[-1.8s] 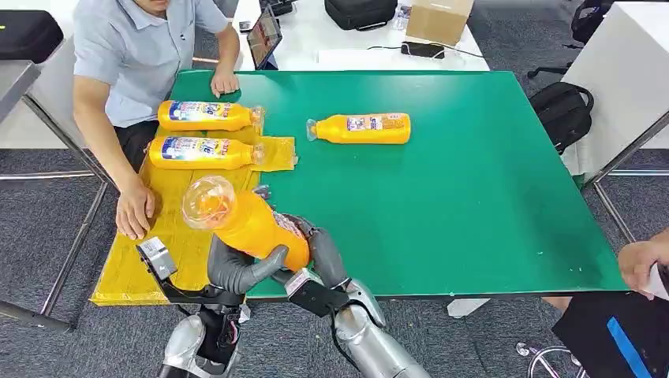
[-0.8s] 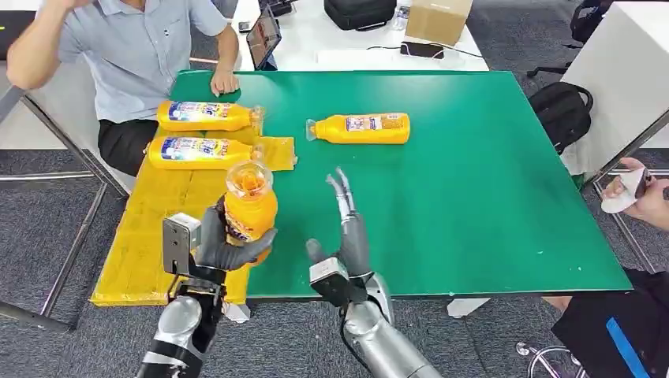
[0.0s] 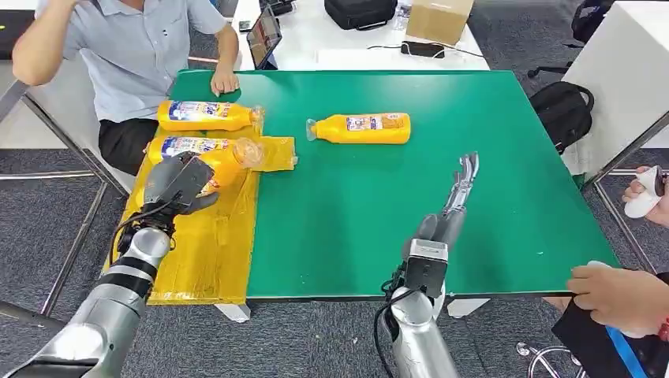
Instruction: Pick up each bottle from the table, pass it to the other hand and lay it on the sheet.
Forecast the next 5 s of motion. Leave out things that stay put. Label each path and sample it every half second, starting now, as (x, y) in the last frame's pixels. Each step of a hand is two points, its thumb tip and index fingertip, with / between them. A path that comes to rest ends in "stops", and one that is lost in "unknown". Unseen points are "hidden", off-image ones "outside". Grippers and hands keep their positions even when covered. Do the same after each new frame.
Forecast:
orange detergent bottle: (201, 173) (199, 175) (211, 215) (189, 237) (204, 236) (212, 236) (209, 236) (209, 236) (208, 236) (200, 213) (194, 185)
orange detergent bottle: (361, 128) (361, 128) (361, 128) (361, 128) (361, 128) (361, 128) (361, 128) (376, 146) (365, 202) (362, 223) (363, 217)
left robot hand: (217, 195)/(199, 156) (215, 198)/(195, 158) (222, 235)/(224, 194) (186, 254)/(190, 207) (212, 249)/(214, 194) (237, 224)/(222, 161) (231, 188)/(172, 130) (199, 198)/(108, 158) (196, 210)/(101, 172) (199, 214)/(105, 174) (202, 213)/(112, 170)
right robot hand: (431, 217)/(465, 157) (437, 218)/(474, 159) (394, 207)/(445, 159) (345, 206)/(406, 162) (333, 212)/(394, 163) (328, 214)/(390, 164) (324, 226)/(373, 173) (328, 246)/(352, 189) (359, 248)/(375, 191) (372, 245)/(389, 192) (375, 238)/(388, 195)
human hand (person in grey shirt) on the left: outside outside outside outside outside outside (211, 51)/(217, 56) (345, 146)/(336, 161) (308, 189)/(299, 214) (248, 196)/(240, 222) (217, 171)/(207, 202)
human hand (person with controllers) on the right: (641, 169)/(624, 196) (632, 174)/(620, 199) (628, 176)/(617, 202) (624, 180)/(615, 204) (625, 182)/(614, 206) (627, 181)/(614, 205) (626, 172)/(611, 178) (617, 155)/(601, 136) (606, 158)/(591, 142) (598, 169)/(586, 152) (597, 179)/(587, 160)
human hand (person with controllers) on the left: (585, 267)/(570, 278) (585, 265)/(572, 276) (590, 265)/(576, 276) (612, 250)/(596, 257) outside outside outside outside outside outside outside

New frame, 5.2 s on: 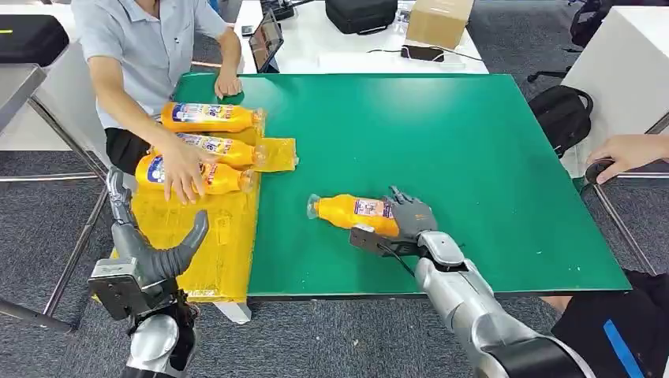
orange detergent bottle: (363, 214) (354, 197) (345, 179) (311, 200) (272, 232) (240, 256) (238, 253) (221, 237) (204, 220) (201, 214) (209, 214)
left robot hand: (203, 212)/(114, 169) (236, 229)/(167, 176) (268, 246)/(219, 183) (278, 259)/(237, 190) (283, 271)/(247, 196) (286, 279)/(256, 203) (283, 276)/(263, 212) (262, 255)/(230, 209) (241, 234)/(196, 205) (230, 227)/(192, 200) (225, 229)/(207, 195)
right robot hand: (376, 235)/(385, 196) (364, 227)/(376, 187) (352, 220)/(368, 177) (324, 240)/(332, 192) (293, 267)/(289, 214) (269, 290)/(255, 230) (269, 296)/(254, 226) (259, 304)/(247, 233) (249, 313)/(240, 240) (242, 318)/(232, 245) (237, 321)/(223, 248)
human hand (person in grey shirt) on the left: (215, 160)/(204, 195) (184, 187)/(172, 217) (154, 215)/(139, 239) (147, 221)/(133, 243) (147, 221)/(133, 243) (147, 221)/(133, 243) (147, 221)/(133, 243) (146, 218)/(132, 242) (145, 215)/(132, 241) (152, 170)/(145, 189) (165, 96)/(168, 103)
human hand (person with controllers) on the right: (598, 181)/(587, 162) (626, 167)/(612, 163) (653, 153)/(636, 165) outside outside outside outside outside outside outside outside
human hand (person with controllers) on the left: outside outside outside outside outside (659, 287)/(647, 270) (656, 286)/(641, 271) (660, 277)/(649, 263) (664, 267)/(656, 254) (657, 273)/(650, 268) (642, 289)/(634, 297)

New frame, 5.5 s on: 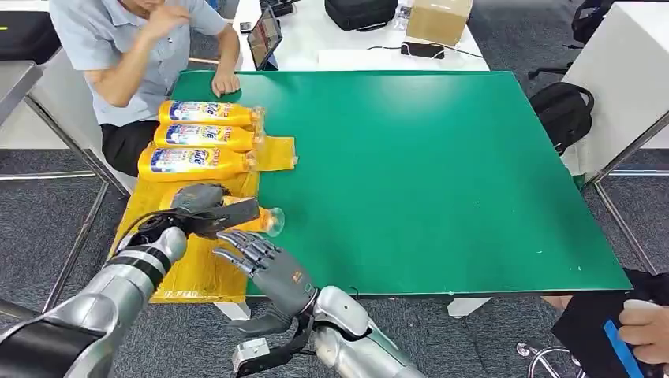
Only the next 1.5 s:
left robot hand: (219, 232)/(223, 190) (222, 219)/(200, 173) (225, 206)/(178, 156) (227, 195)/(160, 142)
right robot hand: (232, 324)/(214, 251) (248, 314)/(251, 230) (264, 305)/(287, 210) (277, 298)/(316, 194)
human hand (person in grey shirt) on the left: (178, 22)/(190, 17) (199, 33)/(210, 31) (219, 44)/(230, 46) (236, 52)/(246, 57)

